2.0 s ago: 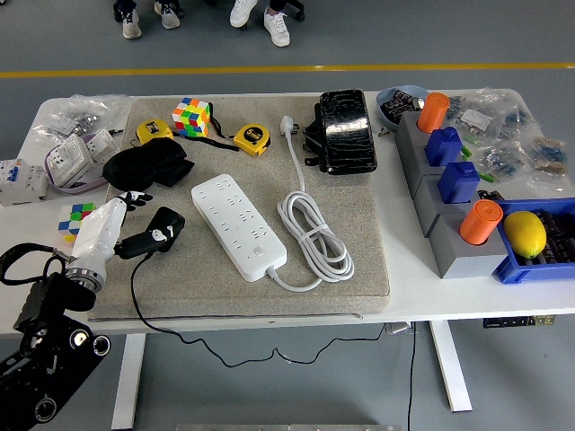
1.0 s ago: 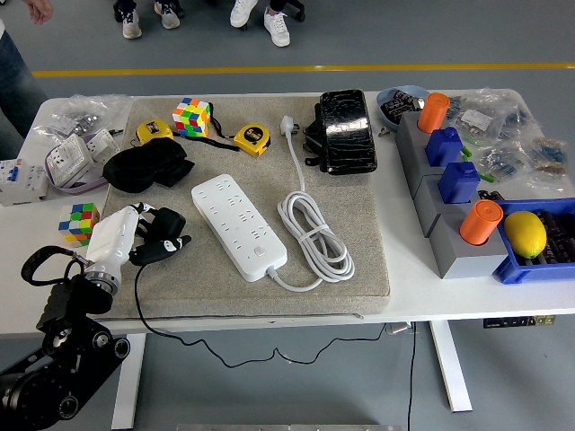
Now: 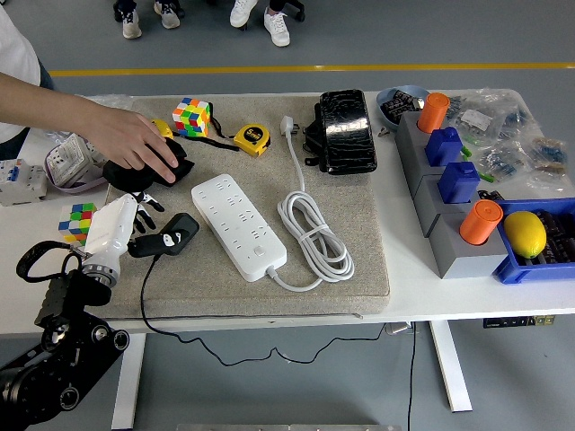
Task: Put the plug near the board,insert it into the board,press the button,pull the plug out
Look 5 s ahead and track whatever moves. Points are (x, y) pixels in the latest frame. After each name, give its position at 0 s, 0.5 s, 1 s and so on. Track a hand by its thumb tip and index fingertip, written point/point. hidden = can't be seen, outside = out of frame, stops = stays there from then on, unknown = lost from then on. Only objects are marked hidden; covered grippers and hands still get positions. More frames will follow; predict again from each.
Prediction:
black power adapter plug: (178, 234) (167, 232) (167, 232) (167, 232) (167, 232) (168, 233) (184, 221) (211, 224) (219, 224) (210, 228) (209, 230)
black and white robot hand: (186, 234)/(164, 210) (172, 221)/(149, 198) (189, 221)/(160, 192) (196, 230)/(163, 198) (190, 236)/(158, 206) (190, 240)/(164, 215) (199, 228)/(179, 201) (220, 235)/(210, 202) (230, 235)/(221, 202) (221, 239)/(212, 206) (220, 241)/(212, 207)
human hand on the left: (163, 137)/(177, 165) (178, 163)/(176, 195) (177, 155)/(190, 186) (189, 153)/(219, 182) (192, 154)/(220, 181) (192, 154)/(220, 181) (192, 154)/(220, 181) (194, 154)/(222, 180) (198, 154)/(226, 182) (199, 154)/(226, 181) (202, 159)/(235, 176)
human hand on the right: outside outside outside outside outside outside outside outside (62, 56)/(73, 62) (142, 100)/(183, 95) (146, 100)/(183, 95)

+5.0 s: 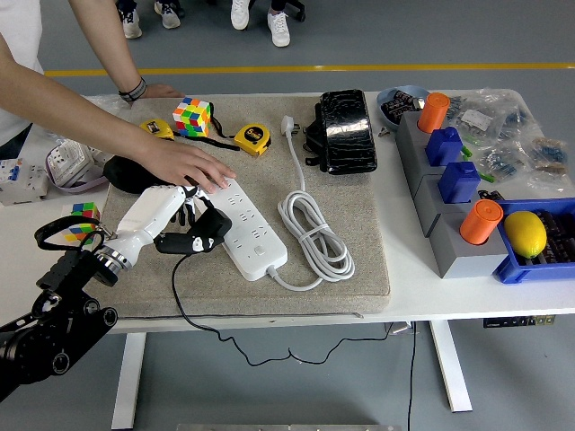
black and white robot hand: (220, 241)/(212, 207) (217, 242)/(209, 210) (217, 243)/(208, 211) (212, 242)/(208, 192) (217, 244)/(207, 195) (218, 251)/(206, 208) (218, 255)/(205, 217) (229, 252)/(209, 210) (241, 250)/(222, 208) (245, 235)/(231, 196) (279, 246)/(270, 211)
human hand on the left: (202, 159)/(235, 176) (208, 162)/(243, 181) (208, 162)/(242, 181) (208, 162)/(242, 182) (208, 162)/(242, 182) (214, 164)/(244, 182) (226, 169)/(249, 178) (228, 170)/(252, 179) (228, 170)/(252, 179) (227, 170)/(251, 179) (215, 143)/(236, 155)

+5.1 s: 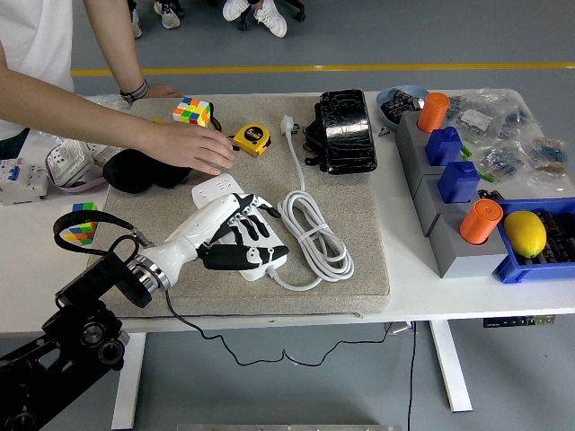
black and white robot hand: (287, 250)/(279, 215) (268, 295)/(282, 246) (253, 299)/(267, 252) (252, 296)/(265, 251) (249, 296)/(262, 250) (248, 297)/(260, 250) (265, 243)/(267, 217) (244, 214)/(236, 206) (246, 211)/(238, 203) (254, 244)/(256, 218) (246, 281)/(262, 232)
human hand on the left: (212, 136)/(233, 149) (162, 130)/(177, 146) (164, 127)/(178, 143) (168, 127)/(182, 142) (190, 163)/(212, 183) (195, 171)/(218, 191) (199, 168)/(222, 188) (201, 163)/(228, 181) stops

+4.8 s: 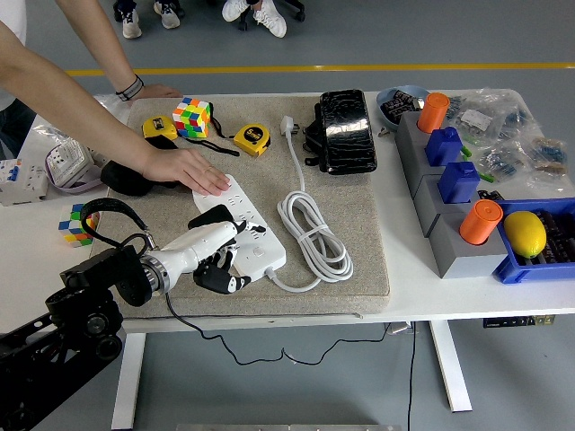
black and white robot hand: (250, 279)/(265, 230) (241, 284)/(257, 236) (242, 290)/(257, 246) (243, 292)/(258, 248) (243, 294)/(259, 251) (250, 257)/(257, 221) (239, 215)/(236, 188) (217, 205)/(204, 180) (232, 236)/(214, 196) (230, 237)/(213, 203) (228, 234)/(216, 207)

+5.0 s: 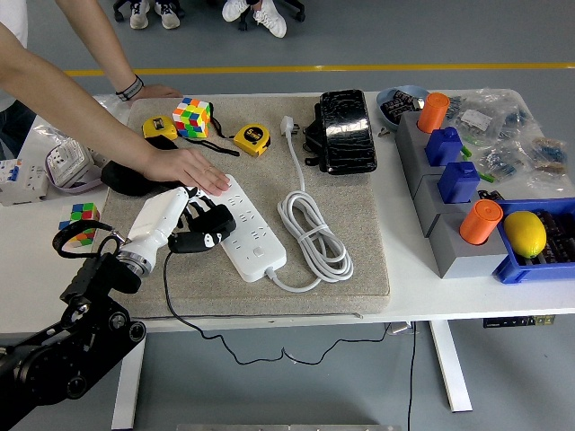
black power adapter plug: (212, 225) (210, 212) (174, 220) (170, 228) (165, 234) stops
black and white robot hand: (228, 234)/(216, 207) (226, 222)/(214, 194) (190, 229)/(176, 201) (186, 237)/(171, 207) (184, 241)/(165, 202) (179, 196)/(148, 154) (121, 146)/(102, 129) (112, 134)/(93, 117) (107, 125)/(88, 109) (108, 128)/(89, 111) (113, 130)/(97, 115)
human hand on the left: (202, 164)/(230, 181) (202, 164)/(230, 181) (202, 164)/(230, 181) (185, 139)/(200, 165) outside outside outside outside outside outside outside
human hand on the right: (144, 100)/(181, 95) (144, 100)/(181, 95) (144, 100)/(181, 95) (133, 96)/(167, 93) (79, 75)/(93, 81) outside outside outside outside outside outside

